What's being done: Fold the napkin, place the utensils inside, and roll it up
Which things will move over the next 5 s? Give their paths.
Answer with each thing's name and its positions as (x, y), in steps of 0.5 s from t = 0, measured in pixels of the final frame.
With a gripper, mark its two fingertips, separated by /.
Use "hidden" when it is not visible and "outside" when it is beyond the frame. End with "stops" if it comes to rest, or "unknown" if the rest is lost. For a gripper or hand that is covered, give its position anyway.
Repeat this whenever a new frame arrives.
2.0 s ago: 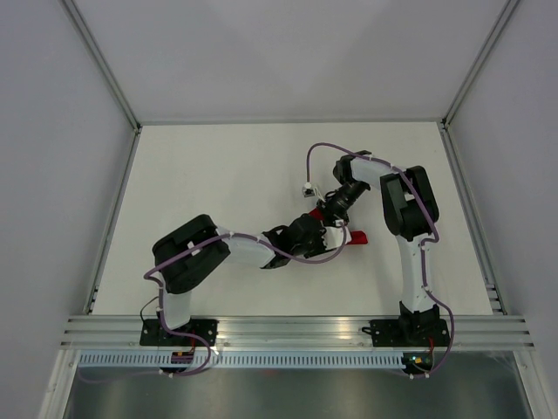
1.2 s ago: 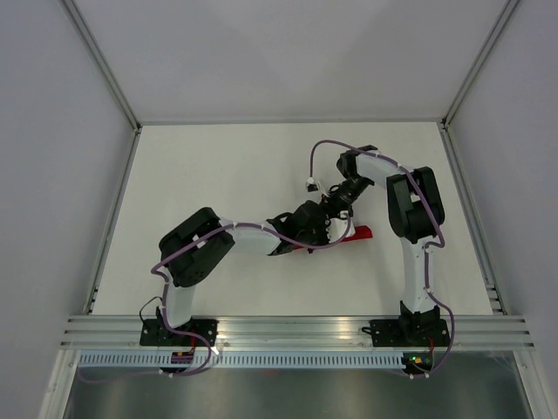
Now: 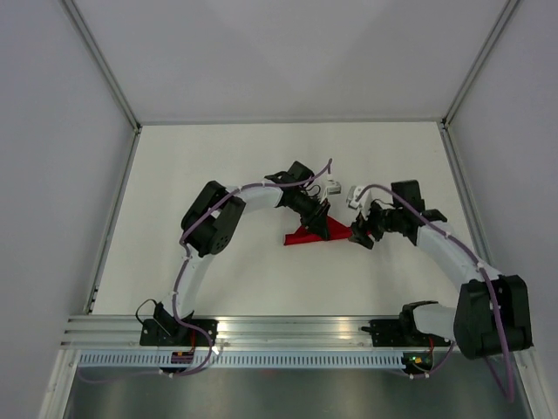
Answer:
robot's left gripper: (327, 237)/(328, 240) (325, 245)/(326, 246) (321, 247)/(323, 247) (302, 217)/(307, 220) (278, 204)/(286, 209) (300, 231)/(308, 241) (317, 232)/(322, 245) (323, 238)/(326, 247) (326, 242)/(328, 247) (330, 241)/(331, 246) (328, 239)/(329, 242)
robot's right gripper: (348, 238)/(355, 219) (330, 257)/(331, 237) (326, 247)/(326, 242) (324, 246)/(323, 242) (324, 242)/(324, 239) (325, 242)/(325, 240) (327, 245)/(327, 244) (327, 245)/(327, 244) (329, 247)/(329, 242) (325, 210)/(330, 201) (354, 192)/(364, 183)

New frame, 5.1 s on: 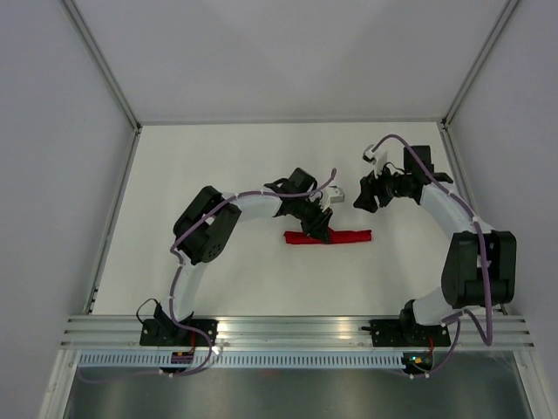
red napkin: (328, 237) (324, 237) (321, 239) (320, 240) (318, 241) (318, 240) (318, 238) (317, 237) (316, 237) (316, 234) (316, 232)
robot's left gripper: (327, 238)/(328, 241) (326, 239)/(327, 240) (322, 241)/(323, 242) (318, 236)/(321, 238) (311, 224)/(314, 227) (309, 229)/(313, 231) (309, 228)/(313, 231) (309, 228)/(313, 231) (307, 226)/(310, 228) (296, 188)/(302, 192) (255, 178)/(266, 181)
robot's right gripper: (354, 204)/(364, 192) (335, 255)/(338, 235) (328, 246)/(328, 239) (327, 249)/(327, 248) (328, 244)/(328, 243) (326, 245)/(326, 234) (333, 257)/(333, 237) (328, 248)/(328, 228) (324, 239)/(324, 231) (325, 235)/(324, 230) (324, 234)/(323, 230)

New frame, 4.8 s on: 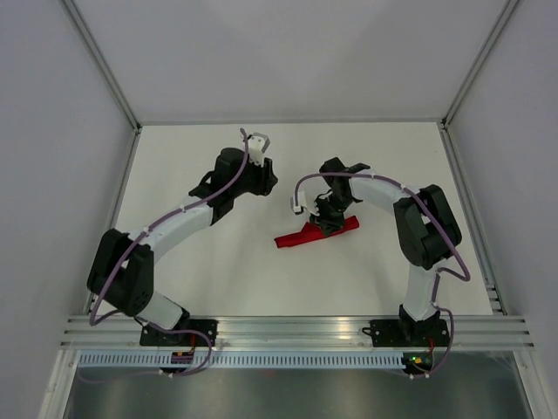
red napkin: (316, 232) (316, 232) (316, 232) (316, 232) (317, 232) (319, 229) (325, 227) (333, 228) (341, 229) (347, 228) (348, 208)
robot's left gripper: (267, 175)/(277, 179) (279, 195)/(290, 203) (308, 224)/(314, 236) (316, 227)/(320, 241) (316, 226)/(318, 235) (319, 229)/(320, 235) (326, 226)/(329, 230) (337, 226)/(341, 228) (345, 228)/(349, 228) (346, 228)/(354, 228) (333, 225)/(343, 225)
robot's right gripper: (324, 235)/(324, 230) (323, 234)/(322, 230) (323, 233)/(322, 230) (322, 233)/(322, 230) (322, 234)/(322, 229) (322, 227)/(322, 217) (323, 189)/(334, 182) (344, 190)/(358, 187) (346, 213)/(361, 211) (350, 211)/(358, 210) (348, 188)/(357, 186)

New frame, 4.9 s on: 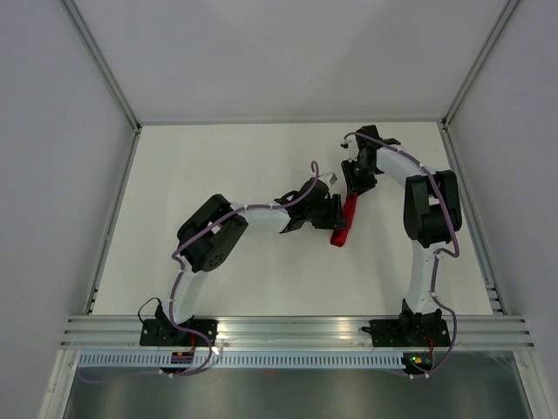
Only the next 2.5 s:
red napkin: (348, 211) (347, 197) stops
robot's left gripper: (338, 225)/(348, 226) (328, 229)/(338, 230) (328, 229)/(337, 229) (315, 211)/(325, 212) (278, 195)/(289, 197) (266, 202)/(278, 205)
robot's right gripper: (350, 196)/(358, 194) (340, 180)/(351, 176) (339, 179)/(353, 173) (348, 155)/(366, 151) (396, 170)/(420, 168) (404, 178)/(429, 178)

